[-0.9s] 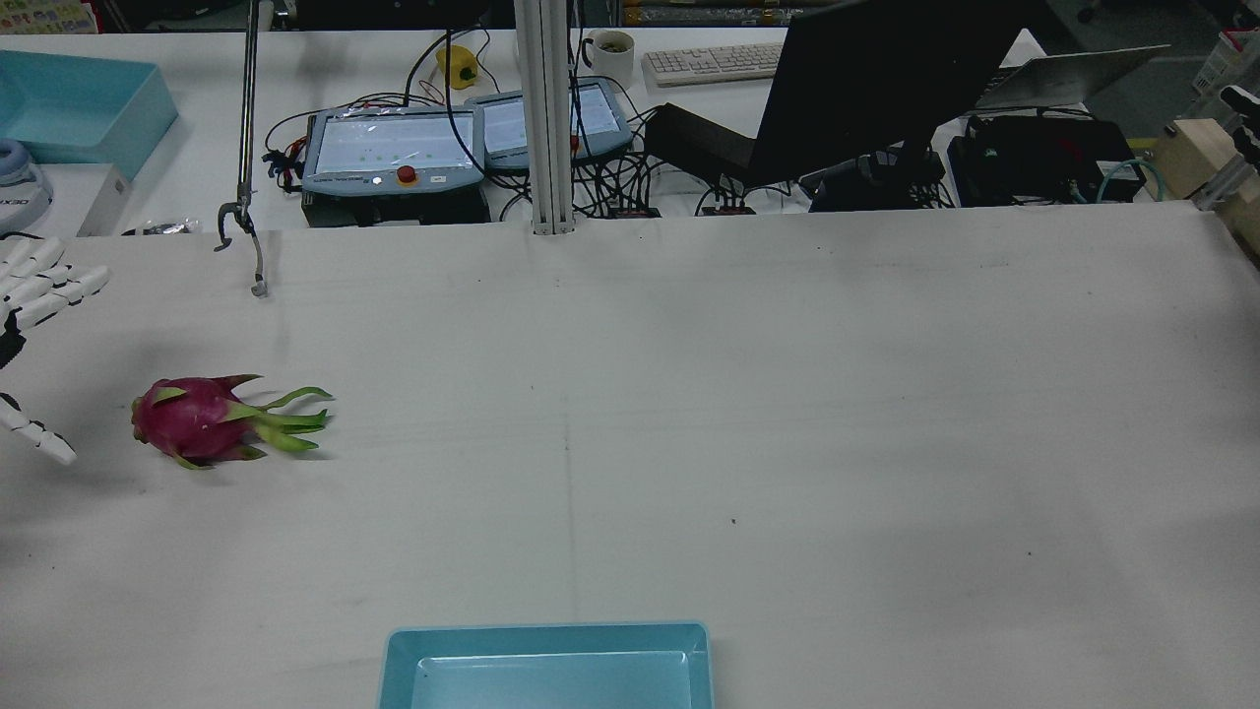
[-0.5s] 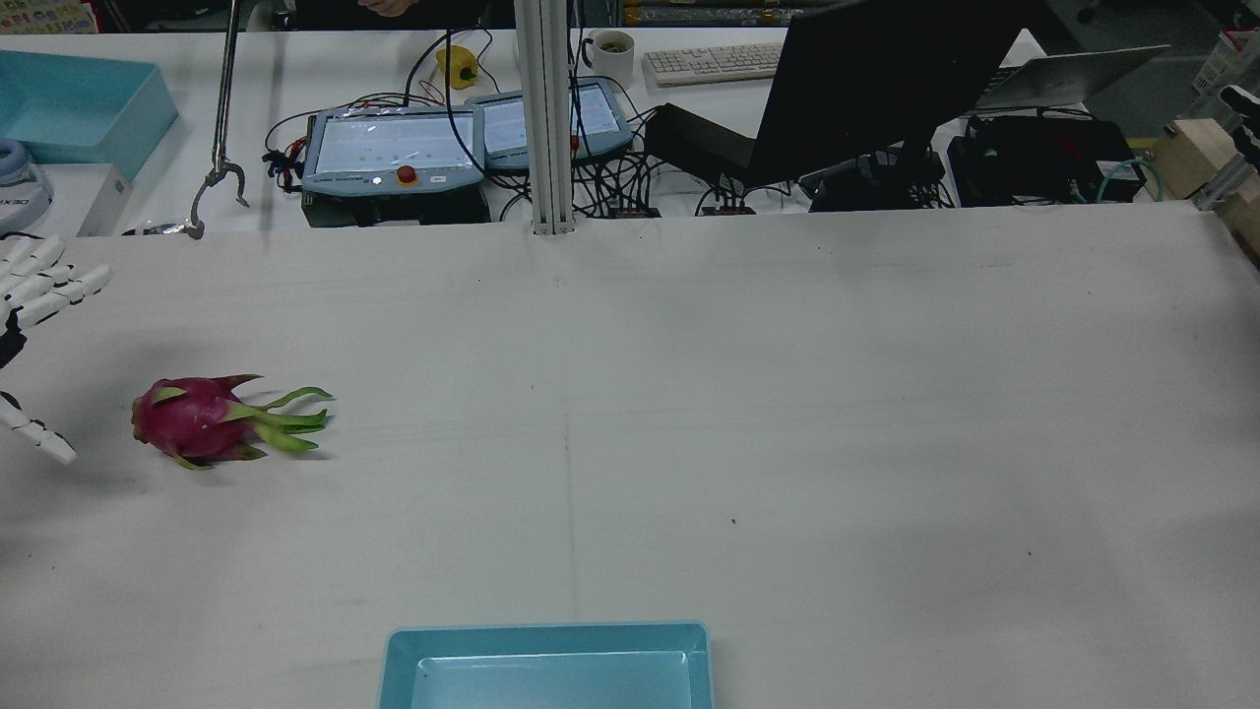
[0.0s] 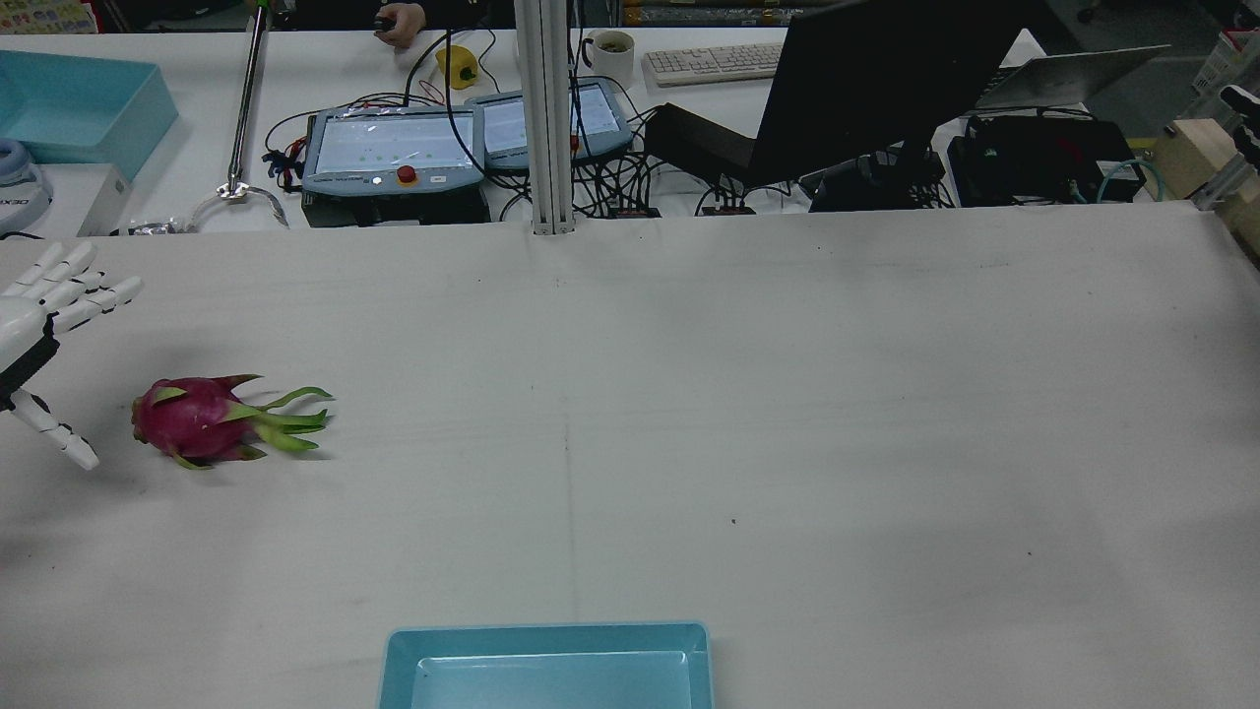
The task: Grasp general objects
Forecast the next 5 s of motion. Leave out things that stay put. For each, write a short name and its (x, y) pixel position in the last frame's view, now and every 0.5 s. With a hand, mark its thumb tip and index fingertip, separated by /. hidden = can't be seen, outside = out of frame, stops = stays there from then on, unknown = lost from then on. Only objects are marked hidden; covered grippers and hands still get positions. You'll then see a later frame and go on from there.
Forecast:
pink dragon fruit: (213, 420) (213, 420) (211, 421) (211, 424) (214, 424) (215, 423) (215, 423) (218, 422) (224, 415) (232, 409) (256, 412)
white five-fingered robot hand: (94, 465)/(140, 282) (172, 453)/(218, 278) (180, 459)/(218, 289) (181, 471)/(226, 301) (172, 485)/(231, 306) (164, 497)/(233, 317) (162, 504)/(237, 331) (194, 491)/(256, 347) (200, 489)/(253, 358) (208, 486)/(250, 367) (240, 470)/(278, 372)

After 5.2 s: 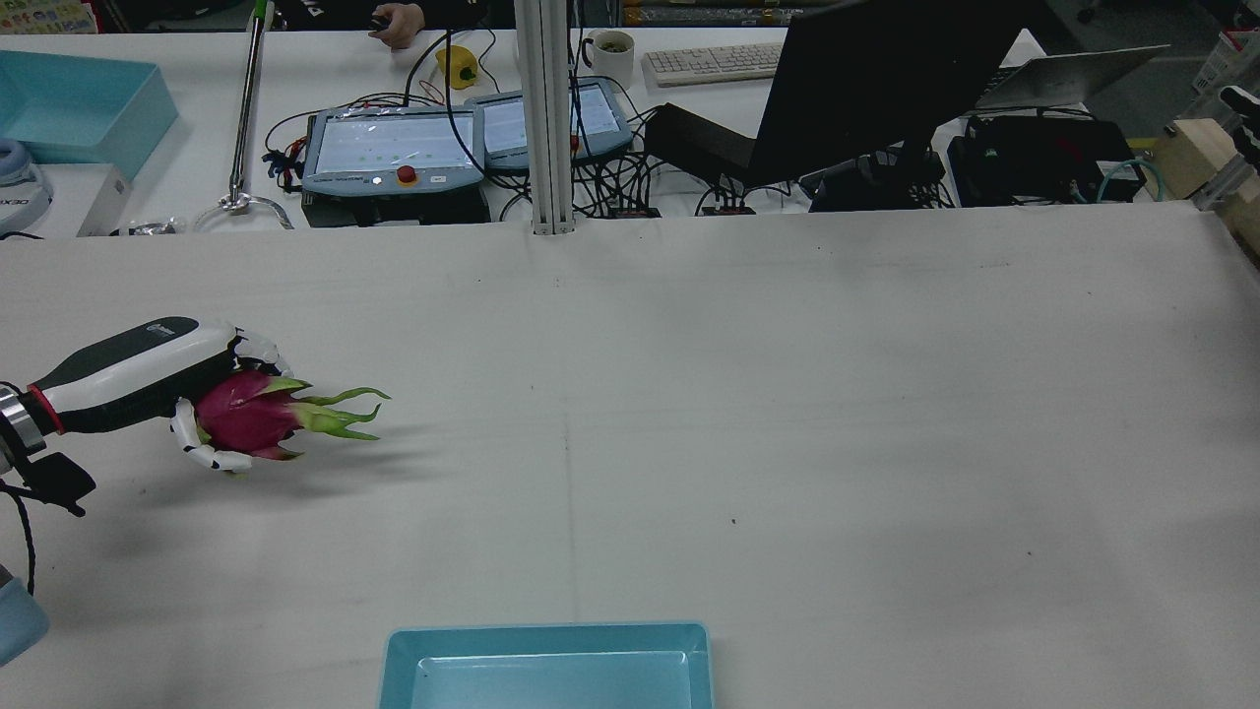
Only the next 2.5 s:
pink dragon fruit: (264, 414) (294, 421) (394, 487) (530, 622) (498, 656) (467, 689)
white five-fingered robot hand: (248, 465)/(287, 374) (278, 472)/(332, 383) (367, 542)/(453, 450) (489, 676)/(595, 590) (436, 689)/(572, 634) (383, 702)/(549, 677)

